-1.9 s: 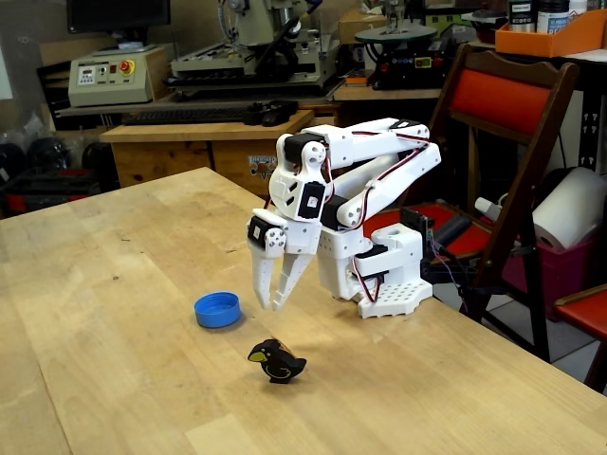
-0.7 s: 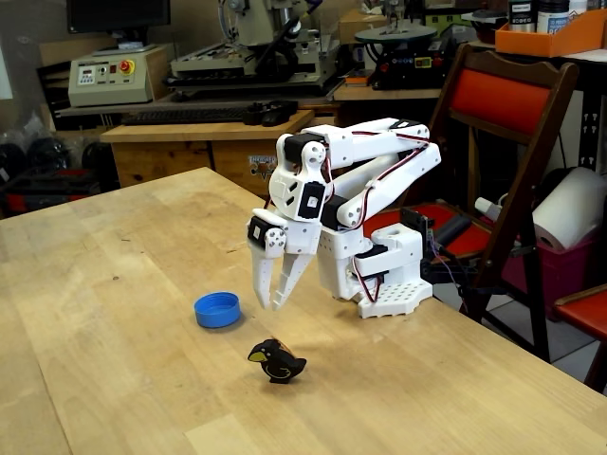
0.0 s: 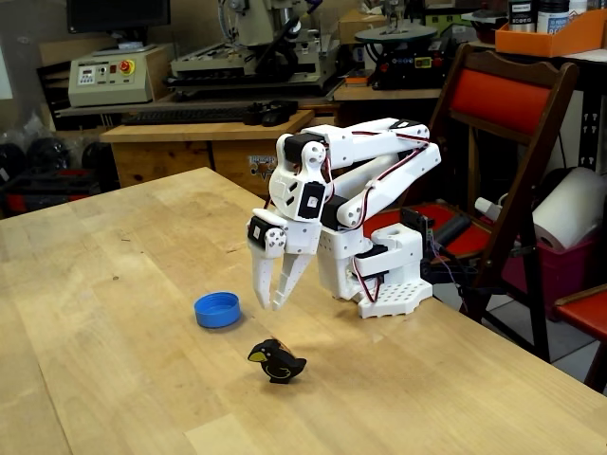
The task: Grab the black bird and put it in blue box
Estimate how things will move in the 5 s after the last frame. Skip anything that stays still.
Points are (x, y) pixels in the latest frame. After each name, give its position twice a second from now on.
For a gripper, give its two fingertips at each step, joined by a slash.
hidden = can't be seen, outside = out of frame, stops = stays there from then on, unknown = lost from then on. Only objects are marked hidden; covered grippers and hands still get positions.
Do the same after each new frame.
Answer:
white robot gripper: (266, 307)/(275, 309) (266, 307)/(275, 309) (211, 258)/(218, 264) (197, 247)/(205, 253) (212, 261)/(220, 264) (226, 275)/(235, 275) (232, 265)/(241, 265) (233, 273)/(242, 274) (233, 285)/(247, 285) (233, 294)/(258, 288) (234, 317)/(266, 302)

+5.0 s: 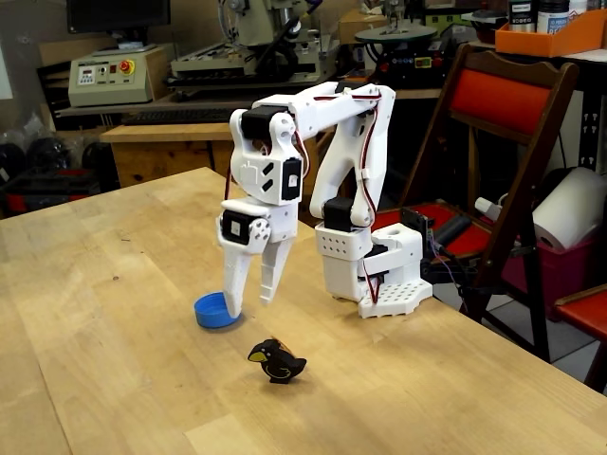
white robot gripper: (234, 317)/(266, 302) (235, 322)/(276, 308) (235, 326)/(282, 312) (238, 314)/(284, 305) (258, 318)/(300, 306) (258, 329)/(300, 320) (250, 331)/(293, 327) (256, 349)/(298, 331) (252, 348)/(295, 326) (259, 362)/(301, 332) (259, 363)/(301, 333)

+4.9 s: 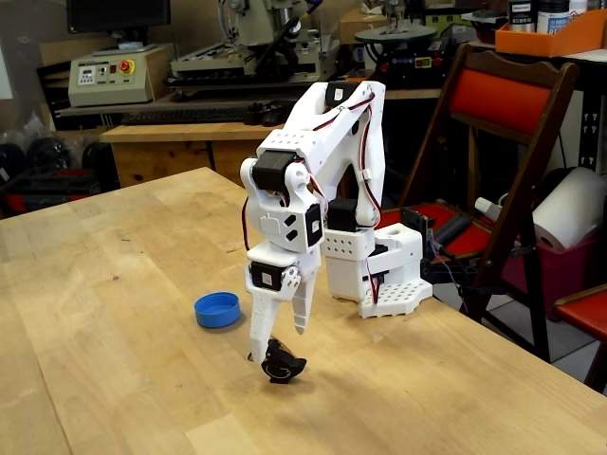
black toy bird: (278, 361) (278, 361) (278, 361) (278, 362) (279, 364) (279, 364) (280, 364) (273, 363) (265, 363) (258, 362) (220, 345)
white robot gripper: (258, 362)/(301, 333) (262, 367)/(303, 335) (263, 377)/(304, 342) (256, 381)/(298, 348) (242, 382)/(286, 354) (245, 384)/(286, 355) (275, 366)/(286, 355) (268, 365)/(280, 354) (261, 363)/(273, 353) (254, 362)/(267, 353) (214, 344)/(229, 338)

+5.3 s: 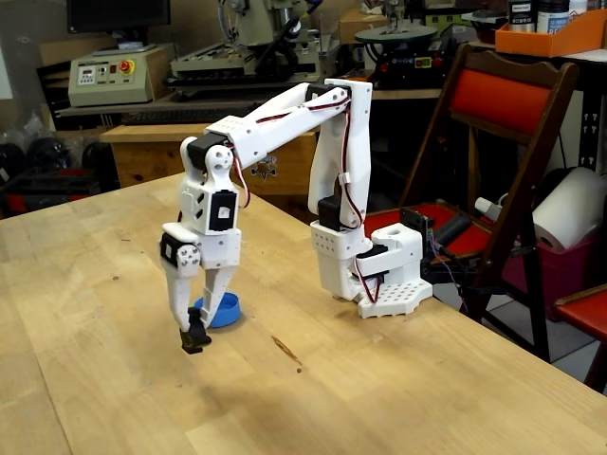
black toy bird: (194, 331) (163, 286) (174, 267) (188, 262) (195, 261) (198, 265) (202, 272) (209, 282) (211, 285) (211, 285) (213, 298)
white robot gripper: (185, 330)/(203, 327) (155, 282)/(175, 282) (164, 264)/(183, 266) (178, 259)/(198, 260) (186, 258)/(206, 259) (188, 263)/(207, 264) (193, 270)/(212, 271) (200, 280)/(218, 280) (202, 285)/(220, 283) (202, 285)/(220, 283) (185, 288)/(220, 283)

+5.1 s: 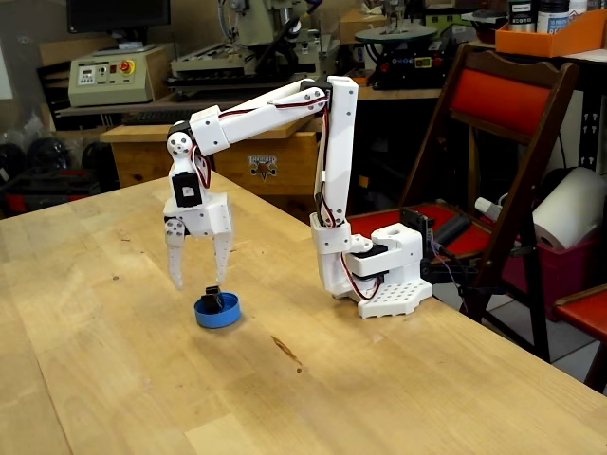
white robot gripper: (180, 289)/(220, 283) (161, 281)/(214, 279) (138, 256)/(192, 262) (132, 243)/(188, 255) (167, 245)/(220, 254) (186, 243)/(238, 256) (185, 237)/(235, 258) (199, 254)/(249, 272) (208, 262)/(252, 275) (241, 281)/(260, 284) (256, 297)/(263, 299)

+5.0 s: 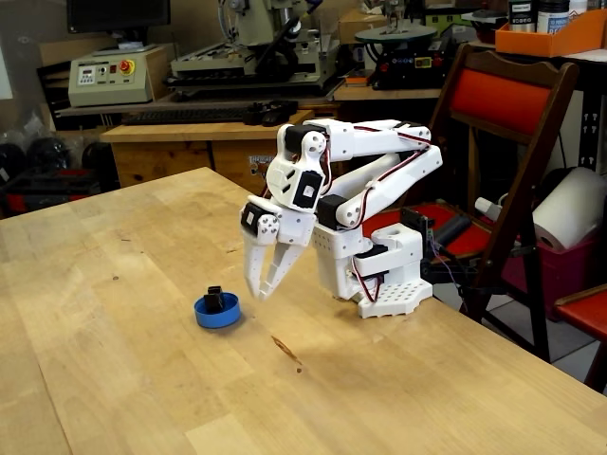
white robot gripper: (256, 297)/(263, 299) (249, 298)/(256, 300) (254, 304)/(261, 307) (259, 310)/(266, 313) (259, 314)/(266, 316) (256, 316)/(264, 318) (242, 300)/(249, 302) (241, 286)/(249, 289) (247, 277)/(255, 281) stops

